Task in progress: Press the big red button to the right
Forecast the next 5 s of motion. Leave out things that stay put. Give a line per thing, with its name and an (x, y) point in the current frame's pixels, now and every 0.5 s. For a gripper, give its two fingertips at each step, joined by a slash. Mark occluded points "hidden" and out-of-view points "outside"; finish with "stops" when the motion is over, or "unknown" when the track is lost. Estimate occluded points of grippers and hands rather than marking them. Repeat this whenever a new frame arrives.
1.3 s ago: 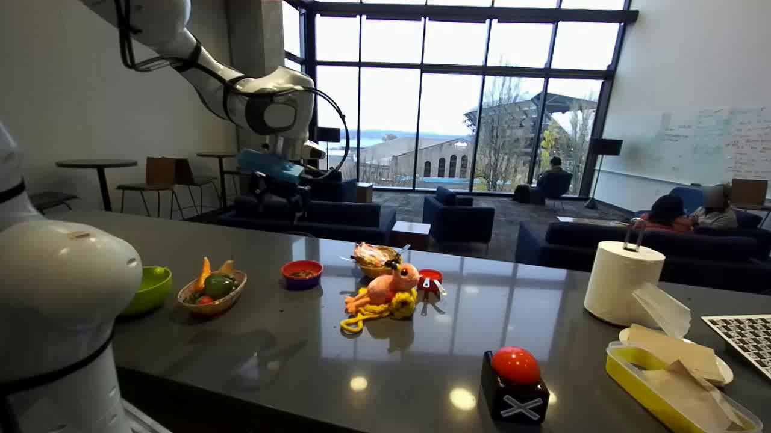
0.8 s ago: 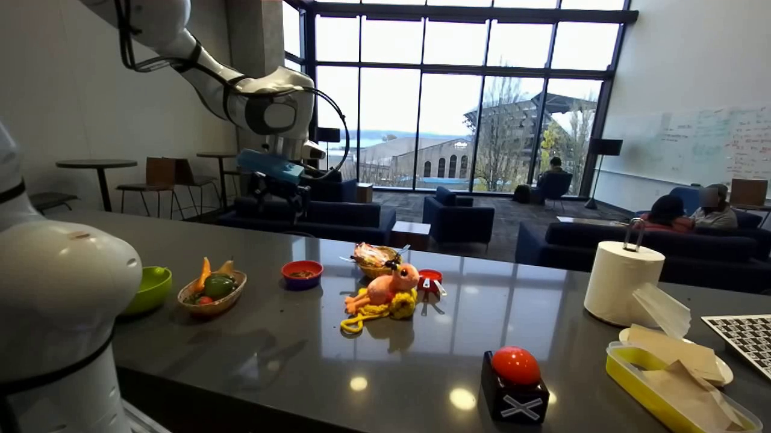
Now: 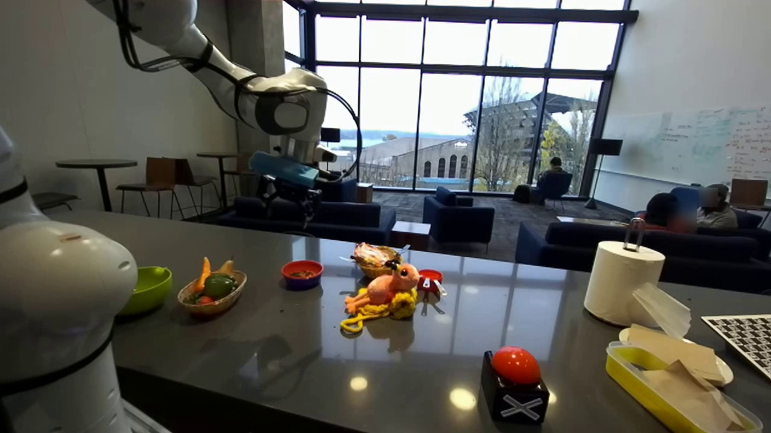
gripper: (302, 226)/(269, 215) (335, 234)/(300, 224) (369, 242)/(333, 231) (415, 240)/(376, 228) (463, 240)/(419, 231) (494, 262)/(448, 250) (514, 288)/(467, 273) (518, 300)/(474, 281) (525, 315)/(483, 295) (528, 345)/(496, 326) (513, 342)/(506, 337)

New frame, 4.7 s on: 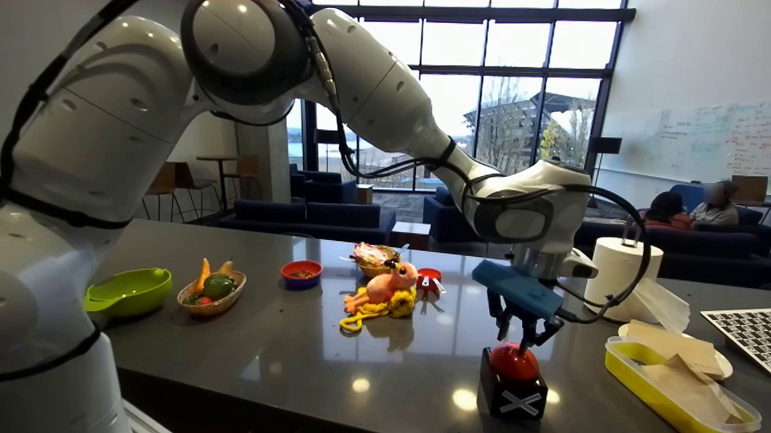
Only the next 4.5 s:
gripper: (522, 352)/(502, 338) (506, 332)/(505, 332) (503, 323)/(502, 323) (514, 326)/(513, 326) (506, 328)/(506, 328) (506, 335)/(506, 335) (500, 346)/(500, 346) (495, 351)/(495, 351) (487, 316)/(486, 316) (437, 277)/(436, 277)

